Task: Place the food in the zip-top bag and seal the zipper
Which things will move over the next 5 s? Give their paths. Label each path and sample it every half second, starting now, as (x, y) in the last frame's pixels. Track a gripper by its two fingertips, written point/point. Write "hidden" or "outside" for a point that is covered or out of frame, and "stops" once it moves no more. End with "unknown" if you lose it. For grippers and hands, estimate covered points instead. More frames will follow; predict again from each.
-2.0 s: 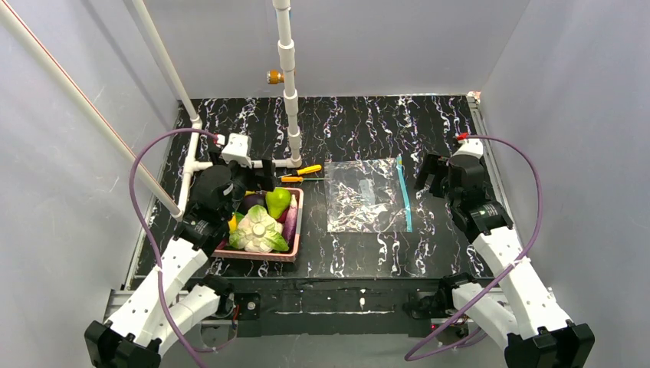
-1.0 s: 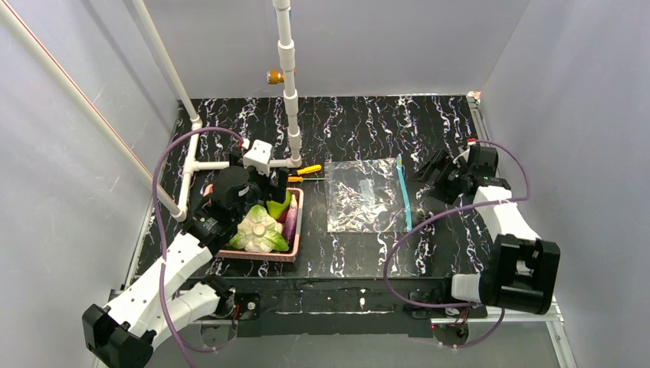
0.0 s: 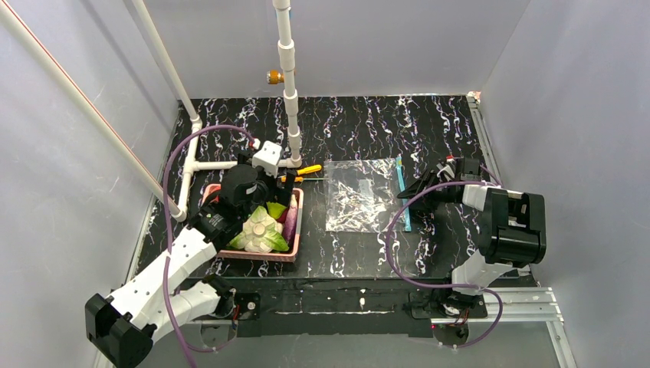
clear zip-top bag with blue zipper: (367, 195) (357, 195) (346, 201) (335, 207) (333, 208) (331, 208) (328, 210) (322, 213) stops
robot's left gripper: (263, 166)/(292, 180) (272, 168)/(299, 184) (301, 179)/(323, 195) (307, 195)/(322, 193) (322, 195)/(338, 193) (334, 192)/(341, 192) (341, 191)/(341, 191) (336, 197)/(336, 197) (337, 193)/(337, 193) (334, 197)/(334, 197) (333, 198)/(333, 198)
robot's right gripper: (399, 194)/(405, 204) (392, 199)/(392, 199) (378, 202)/(378, 202) (355, 210)/(355, 210) (344, 213)/(344, 213) (344, 212)/(344, 212) (342, 215)/(343, 215) (342, 220)/(350, 215) (335, 218)/(343, 215) (331, 216)/(341, 212) (335, 213)/(337, 212)

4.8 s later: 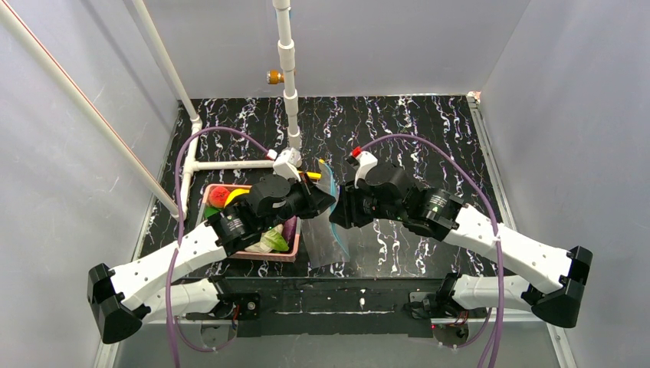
robot's left gripper: (334, 197)/(334, 197) (333, 199)/(333, 199) (330, 198)/(330, 198) (324, 197)/(324, 197) (313, 204)/(332, 200) stops
robot's right gripper: (330, 217)/(339, 213) (339, 212)/(341, 211) (321, 232)/(338, 222) (336, 235)/(337, 235) (335, 228)/(335, 228) stops

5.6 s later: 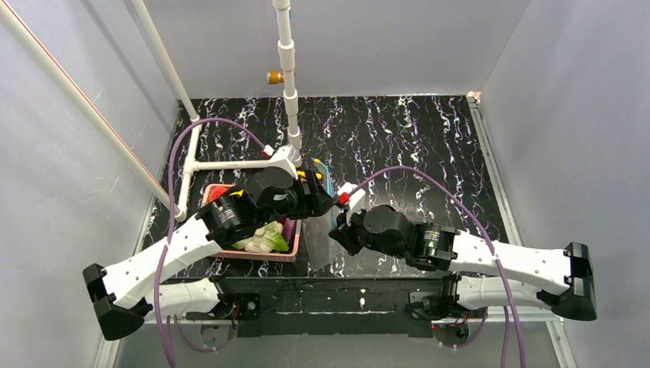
clear zip-top bag with blue zipper: (322, 215) (322, 215) (322, 216) (321, 216) (321, 216) (321, 217) (323, 218) (324, 218) (324, 217) (325, 217) (337, 214)
robot's left gripper: (314, 201)/(333, 201) (316, 202)/(330, 202) (317, 203)/(327, 203) (318, 202)/(332, 202) (324, 201)/(331, 201) (319, 204)/(319, 204) (319, 204)/(319, 204) (325, 202)/(325, 202) (327, 202)/(327, 202) (325, 204)/(325, 204) (325, 193)/(325, 193)
robot's right gripper: (330, 233)/(330, 233) (330, 233)/(330, 233) (329, 233)/(329, 233) (328, 234)/(328, 234) (328, 235)/(328, 235) (329, 242)/(339, 233) (329, 206)/(359, 201) (326, 202)/(360, 200) (329, 200)/(357, 198) (346, 200)/(352, 199) (380, 191)/(380, 191)

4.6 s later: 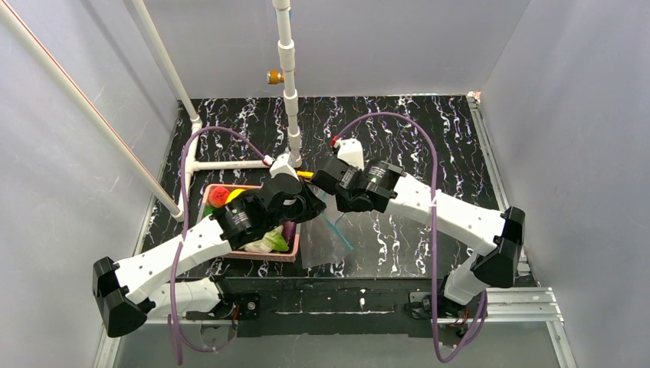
clear zip-top bag with blue zipper: (325, 218) (348, 210) (380, 198) (378, 211) (377, 212) (380, 210) (377, 207) (374, 208) (370, 208) (357, 208) (353, 209)
robot's left gripper: (325, 204)/(325, 204) (326, 190)/(326, 190) (347, 192)/(347, 192) (337, 208)/(346, 207) (340, 210)/(351, 210) (319, 212)/(319, 212) (309, 210)/(332, 210) (256, 222)/(287, 223) (307, 216)/(329, 218) (340, 207)/(349, 208) (336, 203)/(336, 203)
robot's right gripper: (348, 200)/(352, 200) (385, 189)/(385, 189) (387, 181)/(387, 181) (374, 199)/(374, 199) (362, 204)/(362, 204) (371, 196)/(371, 196) (368, 196)/(368, 196) (364, 198)/(364, 198) (356, 201)/(356, 201) (350, 199)/(350, 199) (360, 202)/(361, 201)

